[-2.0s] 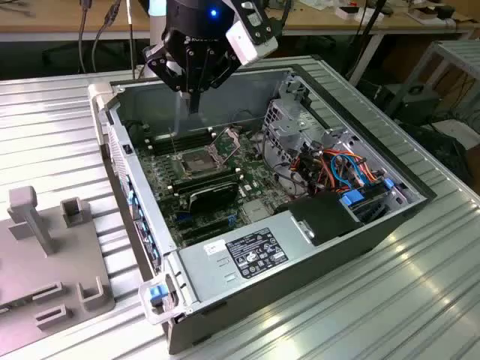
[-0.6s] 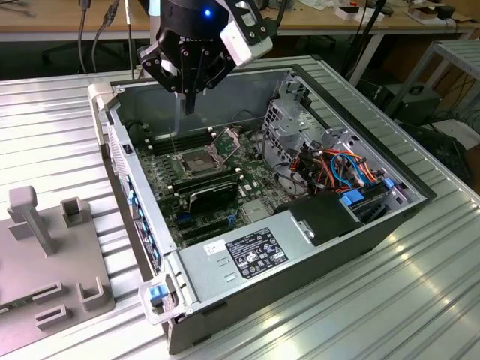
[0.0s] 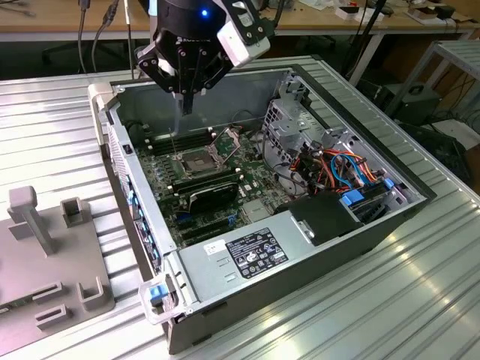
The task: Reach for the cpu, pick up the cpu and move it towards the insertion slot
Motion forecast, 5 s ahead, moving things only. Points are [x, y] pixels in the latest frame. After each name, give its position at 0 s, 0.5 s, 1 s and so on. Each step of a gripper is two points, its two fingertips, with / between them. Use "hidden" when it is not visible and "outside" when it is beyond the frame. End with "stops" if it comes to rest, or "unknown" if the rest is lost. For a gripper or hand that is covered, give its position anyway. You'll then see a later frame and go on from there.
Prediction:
gripper: [184, 110]/[184, 110] [182, 110]/[182, 111] [180, 111]/[180, 111] [178, 111]/[177, 111] [176, 112]/[176, 112] [174, 112]/[174, 112] [172, 112]/[172, 112] [171, 113]/[170, 113] [169, 113]/[169, 113] stops

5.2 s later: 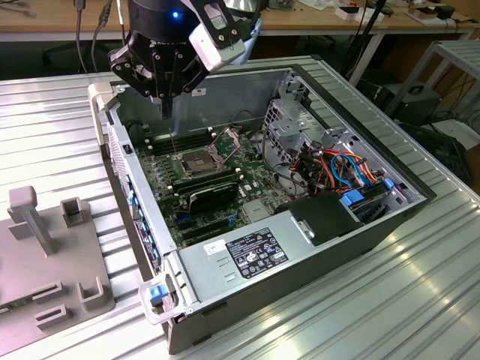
gripper: [165, 114]/[164, 114] [163, 115]/[162, 115] [161, 115]/[160, 115] [159, 115]/[159, 115] [158, 116]/[157, 116] [156, 116]/[156, 116] [154, 117]/[154, 117] [152, 117]/[151, 117] [150, 117]/[149, 117] [148, 118]/[148, 118] [145, 118]/[145, 118]

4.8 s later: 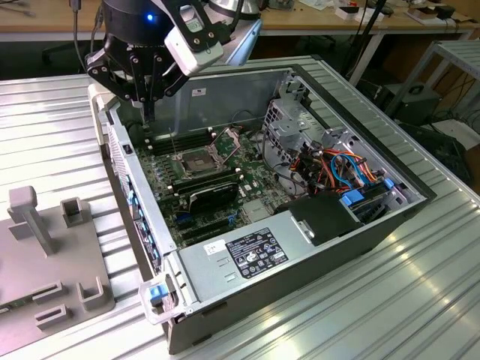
gripper: [147, 118]/[146, 118] [143, 119]/[143, 119] [141, 119]/[141, 119] [139, 120]/[139, 120] [138, 120]/[137, 120] [136, 120]/[136, 121] [135, 121]/[134, 121] [133, 121]/[132, 122] [131, 122]/[130, 122] stops

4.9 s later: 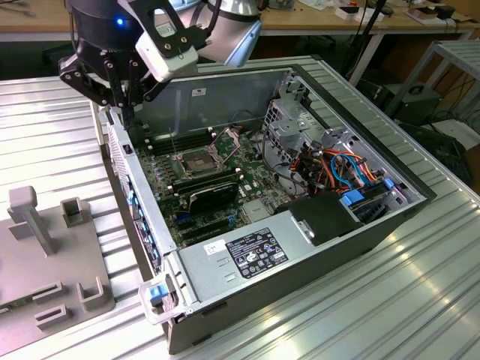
gripper: [127, 123]/[127, 123] [126, 123]/[126, 124] [124, 124]/[124, 124] [122, 125]/[122, 125] [121, 125]/[120, 125] [118, 126]/[118, 126] [116, 126]/[116, 126] [114, 127]/[114, 127] [112, 127]/[112, 127] [111, 128]/[110, 128] [108, 128]/[108, 128]

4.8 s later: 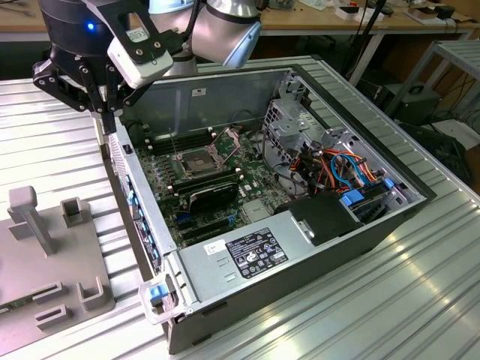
gripper: [109, 128]/[109, 128] [107, 129]/[107, 129] [106, 129]/[106, 129] [105, 129]/[105, 129] [103, 129]/[103, 129] [100, 130]/[100, 130] [98, 130]/[97, 130] [96, 130]/[96, 130] stops

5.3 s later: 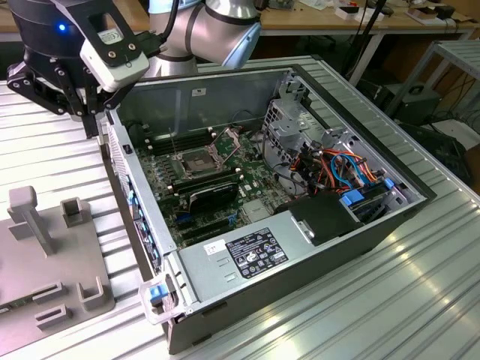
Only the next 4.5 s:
gripper: [91, 131]/[91, 131] [88, 132]/[88, 132] [85, 132]/[85, 132] [81, 133]/[81, 133] [77, 134]/[76, 134] [73, 135]/[72, 135] [69, 135]/[68, 135] [67, 136]/[66, 136] [63, 136]/[63, 137] [61, 137]/[60, 137]

